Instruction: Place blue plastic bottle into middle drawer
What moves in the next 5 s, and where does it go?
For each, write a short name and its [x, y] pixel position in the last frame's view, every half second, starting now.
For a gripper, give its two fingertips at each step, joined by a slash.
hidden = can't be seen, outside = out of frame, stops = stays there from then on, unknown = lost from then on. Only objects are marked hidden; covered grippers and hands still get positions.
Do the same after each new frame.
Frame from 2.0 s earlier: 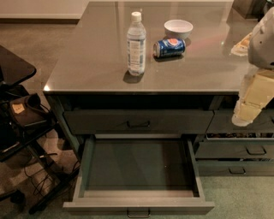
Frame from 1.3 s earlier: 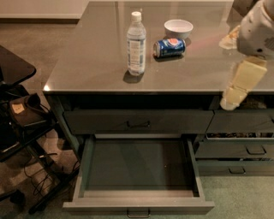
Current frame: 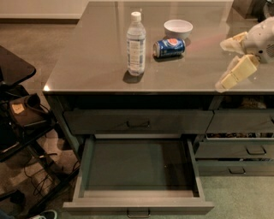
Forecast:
robot gripper: [219, 89]/[222, 45] [211, 87]/[214, 44] [186, 76]/[191, 33] [163, 65]/[171, 23] [161, 66]/[171, 25] [145, 58]/[159, 25] [133, 56]/[151, 29] [132, 54]/[146, 31] [132, 49]/[140, 35] stops

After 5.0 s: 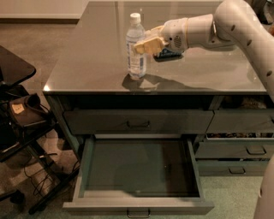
clear plastic bottle with blue label: [136, 48] [158, 49] [180, 50] [217, 74] [223, 80] [216, 95] [202, 129] [188, 142] [174, 152] [160, 161] [150, 163]
robot gripper: [134, 49]/[139, 37] [157, 53]/[164, 37] [180, 57]/[188, 38] [216, 83]/[227, 60] [221, 89]/[233, 67] [213, 104]/[225, 82] [198, 137]/[208, 115] [185, 151]/[194, 129] [170, 161]/[179, 139] [156, 170]/[165, 149] [146, 173]/[155, 152]

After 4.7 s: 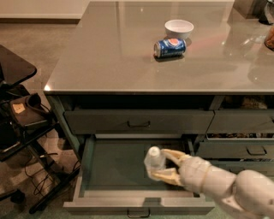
clear plastic bottle with blue label: [155, 164] [147, 163] [146, 160] [148, 155] [150, 151] [159, 156] [161, 158] [160, 161] [160, 165] stops
robot gripper: [152, 174]/[160, 152] [143, 172]/[152, 152] [142, 168]/[151, 150] [143, 163]/[154, 147] [145, 157]/[156, 143] [153, 162]/[165, 148] [155, 165]/[167, 150] [154, 166]/[166, 153] [155, 169]/[166, 157] stops

